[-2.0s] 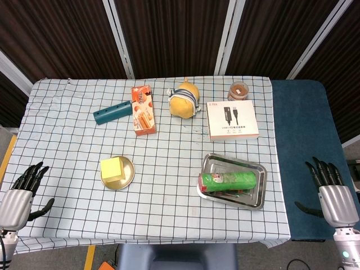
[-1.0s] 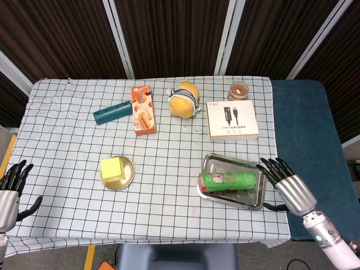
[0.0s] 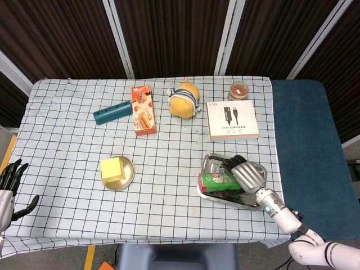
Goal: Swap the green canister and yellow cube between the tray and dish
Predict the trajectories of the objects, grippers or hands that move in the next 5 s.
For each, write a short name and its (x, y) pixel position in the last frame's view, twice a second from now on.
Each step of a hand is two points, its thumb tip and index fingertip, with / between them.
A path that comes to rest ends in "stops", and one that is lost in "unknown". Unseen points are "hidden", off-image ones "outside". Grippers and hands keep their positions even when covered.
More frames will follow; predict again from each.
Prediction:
green canister: (227, 182) (228, 178) (211, 166) (188, 158) (172, 155) (166, 155) stops
left robot hand: (38, 196)/(28, 164) (37, 196)/(28, 164) (37, 196)/(28, 164) (36, 196)/(27, 165) (34, 194)/(25, 164) (34, 194)/(26, 164) (46, 197)/(40, 166) (72, 195)/(72, 164) (104, 188)/(112, 158) (122, 184)/(131, 156) (120, 183)/(128, 157)
right robot hand: (231, 193)/(222, 164) (228, 188)/(223, 165) (215, 176)/(208, 154) (187, 167)/(183, 144) (175, 164)/(166, 137) (181, 165)/(168, 134) (231, 175)/(225, 138) (275, 185)/(282, 146) (289, 190)/(304, 150) (290, 191)/(306, 151) (288, 193)/(301, 153)

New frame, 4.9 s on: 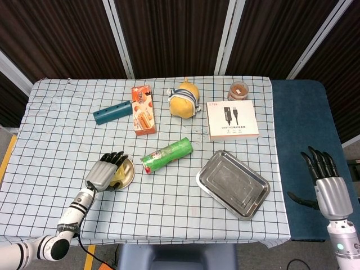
green canister: (166, 155) (166, 155) (166, 155) (166, 155) (166, 155) (166, 155) (166, 155) (166, 155) (166, 153) (165, 149) (164, 148)
yellow cube: (113, 170) (116, 172) (130, 183) (157, 203) (170, 204) (176, 202) stops
left robot hand: (119, 184)/(128, 156) (124, 181)/(131, 158) (138, 191)/(146, 169) (164, 212)/(174, 192) (175, 214)/(191, 188) (170, 217)/(186, 191) (162, 181)/(176, 153) (172, 183)/(185, 157) (171, 178)/(182, 152) (167, 164)/(172, 140) (165, 159)/(167, 137)
right robot hand: (288, 192)/(301, 152) (287, 193)/(300, 153) (286, 194)/(298, 154) (285, 196)/(298, 156) (287, 196)/(300, 155) (287, 196)/(299, 154) (286, 197)/(298, 156) (285, 199)/(295, 157) (284, 200)/(294, 158) stops

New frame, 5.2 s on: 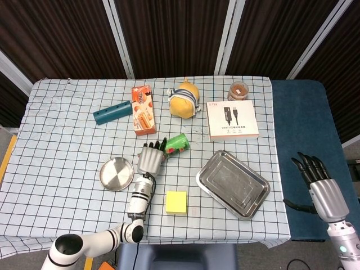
green canister: (164, 148) (160, 142) (129, 155) (118, 169) (114, 174) (114, 178) stops
left robot hand: (165, 158)/(166, 138) (154, 155)/(160, 132) (122, 170)/(128, 144) (111, 185)/(116, 159) (102, 187)/(108, 160) (82, 187)/(84, 158) (53, 194)/(48, 164) (51, 193)/(46, 163) (46, 191)/(40, 161) stops
right robot hand: (283, 200)/(291, 158) (282, 201)/(290, 159) (282, 201)/(291, 159) (282, 201)/(292, 159) (282, 201)/(291, 159) (279, 201)/(286, 159) (263, 199)/(263, 158) (214, 205)/(202, 166) (196, 211)/(182, 174) (185, 218)/(172, 183) (178, 217)/(167, 187)

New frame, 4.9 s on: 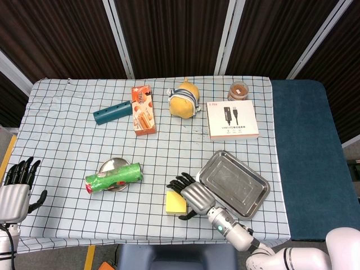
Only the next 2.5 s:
yellow cube: (176, 202) (177, 205) (199, 186) (230, 184) (237, 183) (237, 183)
left robot hand: (46, 191)/(40, 160) (46, 191)/(40, 161) (48, 192)/(43, 162) (50, 193)/(46, 163) stops
right robot hand: (179, 217)/(167, 186) (174, 217)/(168, 191) (194, 198)/(190, 172) (225, 196)/(223, 170) (239, 196)/(236, 162) (274, 186)/(284, 147)

